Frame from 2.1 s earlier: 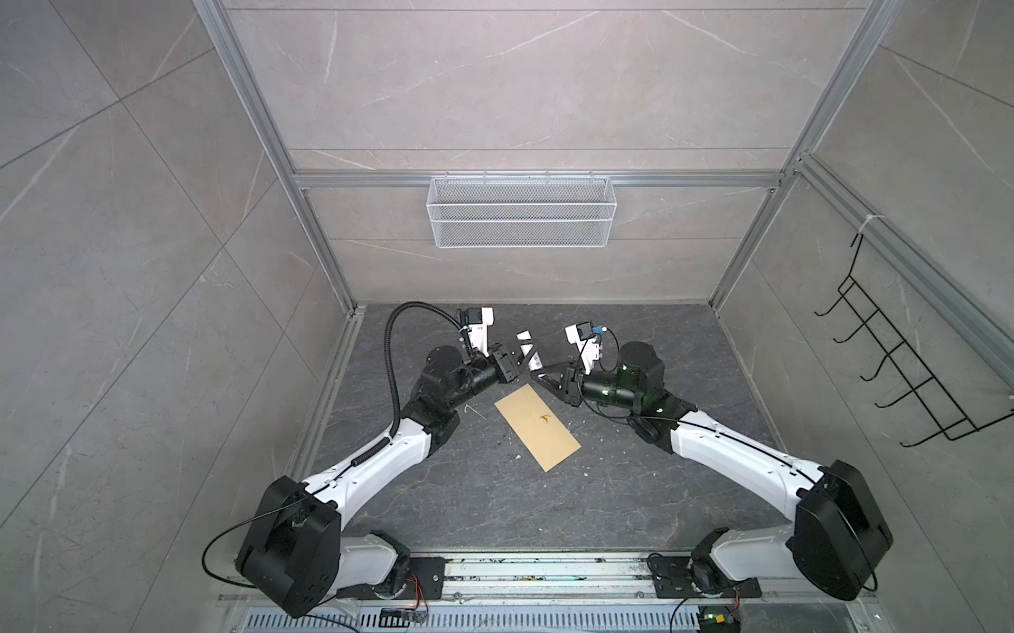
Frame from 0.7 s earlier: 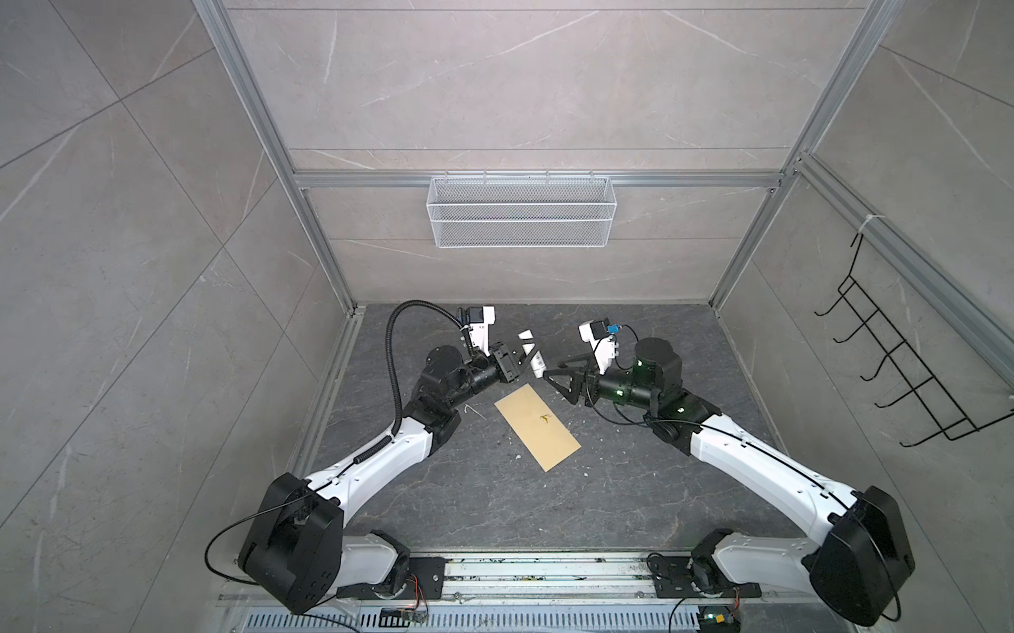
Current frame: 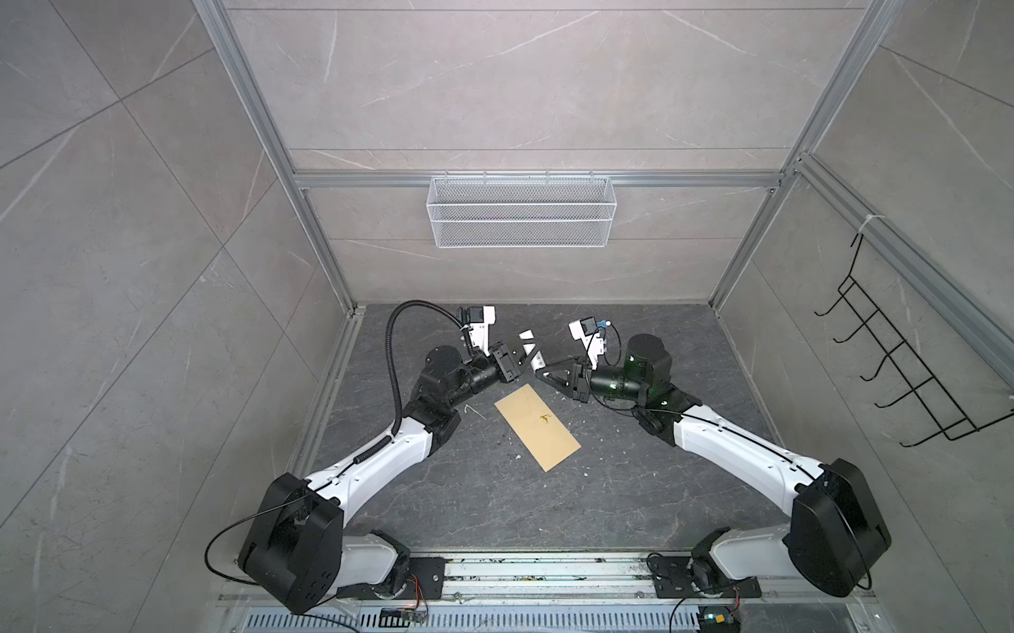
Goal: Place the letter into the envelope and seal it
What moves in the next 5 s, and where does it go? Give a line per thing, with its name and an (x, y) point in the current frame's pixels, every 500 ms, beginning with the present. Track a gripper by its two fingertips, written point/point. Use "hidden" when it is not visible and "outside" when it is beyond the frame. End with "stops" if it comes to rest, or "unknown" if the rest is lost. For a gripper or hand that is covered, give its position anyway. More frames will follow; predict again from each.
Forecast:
white glue stick: (532, 351) (533, 353) (534, 356) (529, 362) (528, 365) (531, 367) (537, 382) (540, 392) stops
left gripper: (539, 350)/(532, 343) (540, 350)/(534, 344) (542, 351)/(535, 345) (537, 361)/(530, 353) (537, 364)/(530, 356) (541, 364)/(535, 357) (543, 388)/(534, 380) (543, 399)/(534, 391) stops
right gripper: (535, 373)/(542, 367) (538, 374)/(545, 369) (540, 375)/(549, 371) (543, 404)/(564, 379) (545, 415)/(568, 385) (553, 402)/(580, 376) (556, 394)/(560, 381) (551, 392)/(552, 381) stops

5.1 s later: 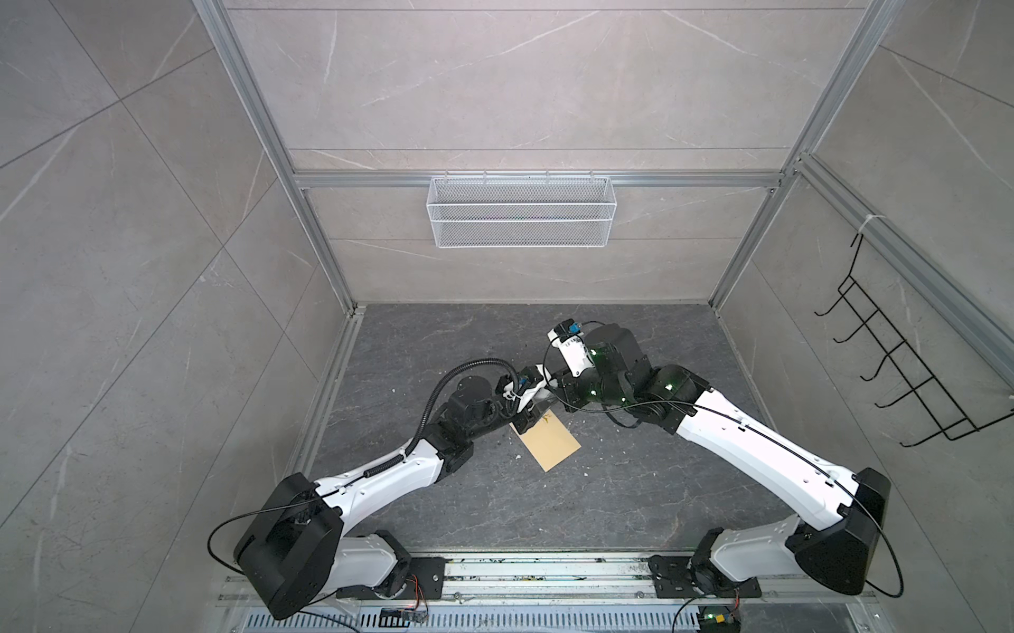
translucent glue cap: hidden hidden hidden hidden (602, 377) (602, 377) (602, 376) (593, 374) (585, 371) (576, 370) (565, 386)
right gripper: (547, 394)/(545, 380) (550, 392)/(549, 377) (560, 381)/(559, 368) (580, 369)/(585, 360) (596, 374)/(614, 372) (593, 375)/(611, 374) (595, 376)/(606, 375) (589, 373)/(596, 370) (583, 370)/(585, 365) (576, 368)/(574, 362) (565, 384)/(562, 379)

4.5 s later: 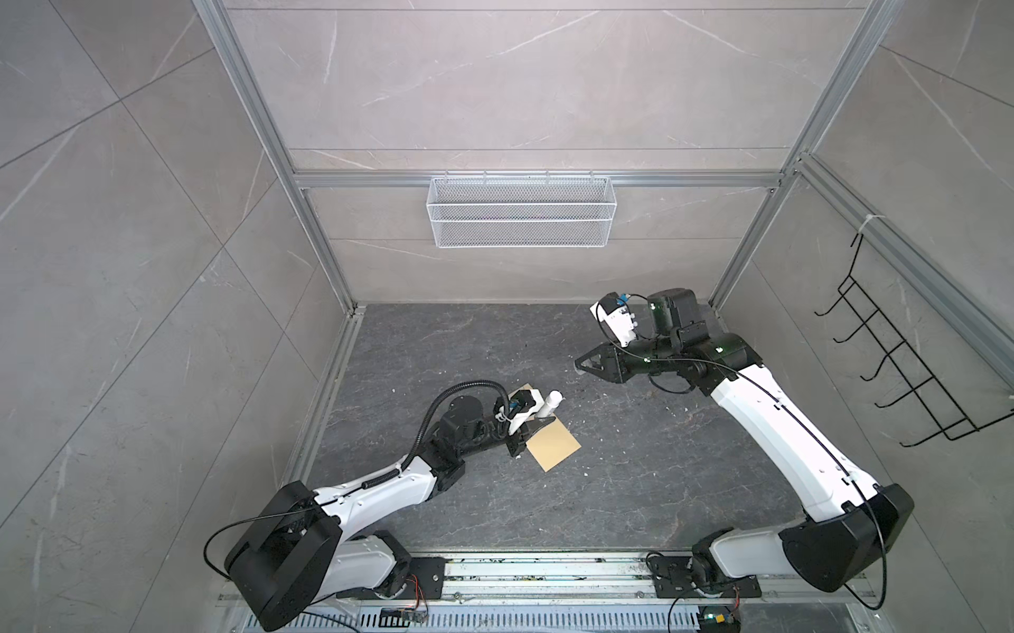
translucent glue cap: (577, 369) (566, 385) (558, 395) (553, 400) (551, 404) (552, 409) stops
right gripper: (577, 367)/(575, 361) (566, 383)/(563, 378) (558, 393)/(555, 388) (553, 398)/(549, 392) (551, 401)/(547, 395) (552, 405)/(547, 399) stops

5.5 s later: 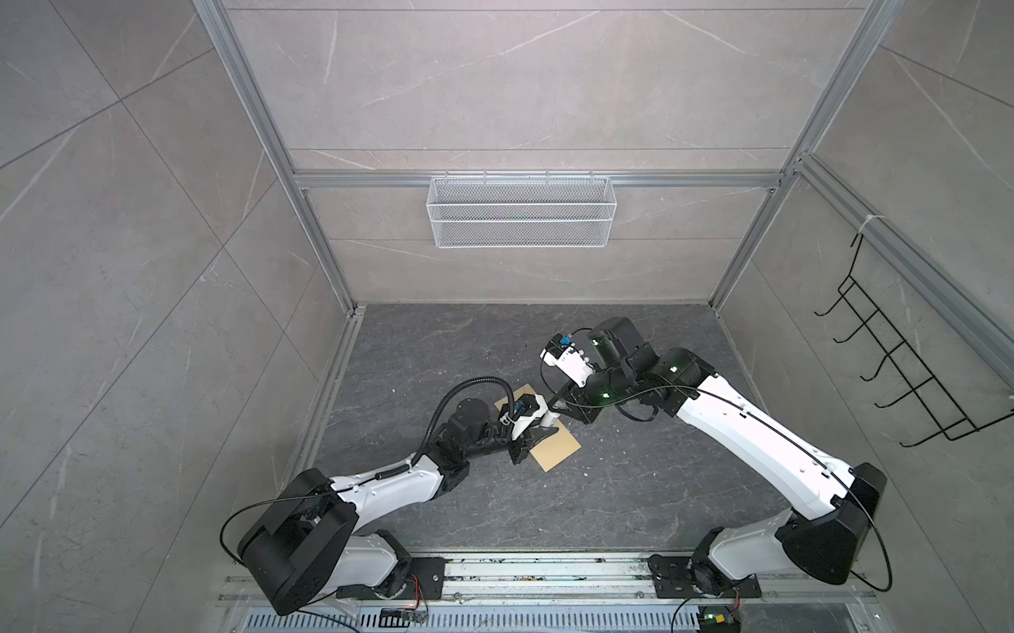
white glue stick: (545, 419) (543, 421) (542, 423) (547, 399) (547, 400) (545, 403) (542, 409) (540, 412) (542, 396) (543, 391) (545, 387)
translucent glue cap: (550, 416) (547, 418) (545, 421) (553, 386) (551, 391) (550, 393) (547, 400) (545, 402) (545, 384) (546, 380) (547, 376)
left gripper: (558, 429)/(540, 418) (555, 430)/(539, 419) (555, 432)/(537, 421) (551, 413)/(539, 404) (553, 411)/(539, 404) (553, 414)/(539, 405) (552, 420)/(537, 410) (550, 424)/(535, 413) (551, 408)/(537, 399) stops
right gripper: (553, 413)/(547, 407) (550, 415)/(543, 410) (548, 418)/(542, 411) (551, 408)/(548, 400) (558, 391)/(548, 378) (557, 393)/(547, 380) (554, 400)/(546, 387) (553, 402)/(544, 390) (564, 396)/(560, 388) (552, 398)/(550, 392) (543, 395)/(543, 387)

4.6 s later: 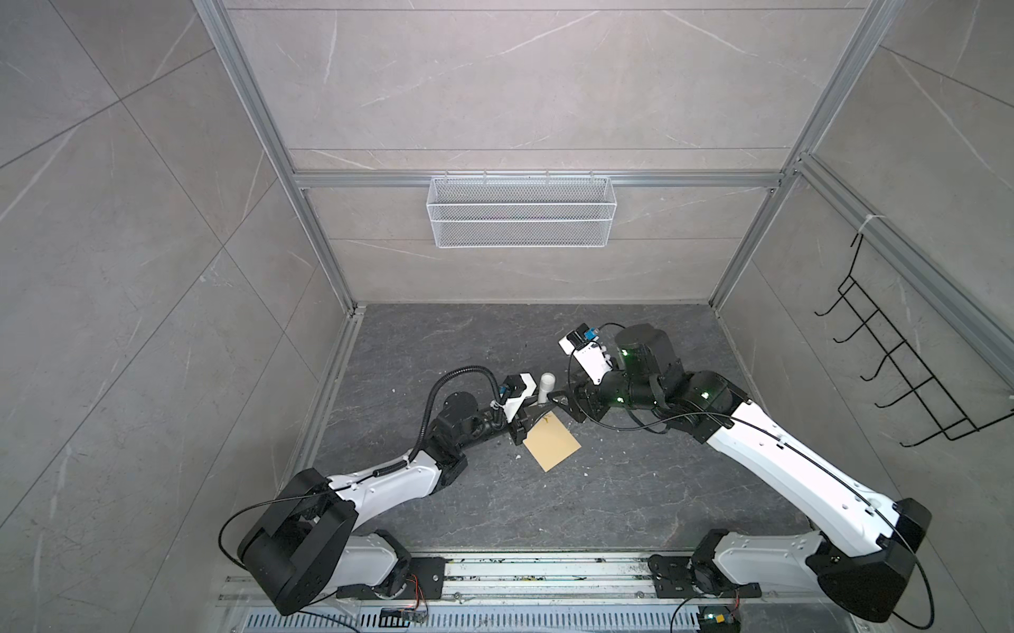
white glue stick: (543, 391) (545, 386) (558, 380) (589, 374) (607, 378) stops
translucent glue cap: (547, 380) (547, 375) (545, 372) hidden hidden hidden hidden hidden (610, 370) stops
left gripper: (550, 404)/(537, 396) (551, 401)/(537, 393) (554, 397)/(536, 384) (556, 396)/(533, 376) (550, 399)/(523, 378) (547, 400)/(520, 380) (546, 400)/(518, 380) (545, 399)/(517, 380) (542, 397)/(512, 380) (525, 394)/(494, 379) (472, 381)/(445, 378)
right gripper: (550, 399)/(548, 392) (542, 394)/(542, 387) (553, 385)/(557, 379) (584, 376)/(594, 373) (602, 371)/(613, 370) (602, 372)/(613, 372) (603, 373)/(615, 373) (604, 375)/(616, 373) (598, 378)/(623, 375) (599, 370)/(620, 367) (615, 355)/(613, 341)

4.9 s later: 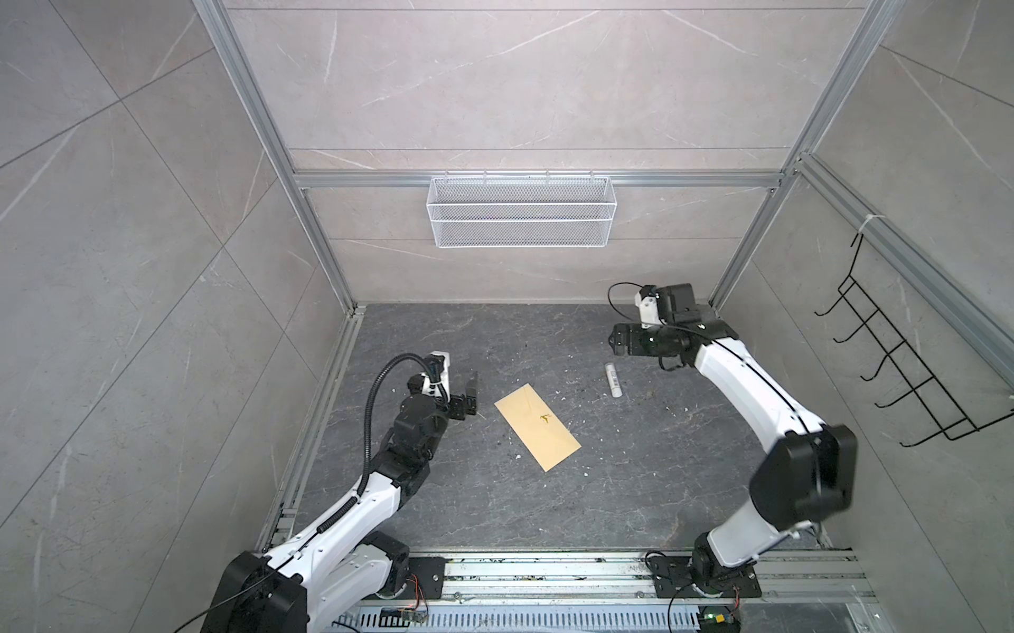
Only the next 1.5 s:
left gripper: (475, 380)/(448, 377) (456, 386)/(432, 384) (437, 393)/(416, 391) (425, 394)/(406, 392)
right gripper: (613, 351)/(610, 337) (620, 369)/(626, 359) (627, 387)/(642, 381) (632, 399)/(653, 396)

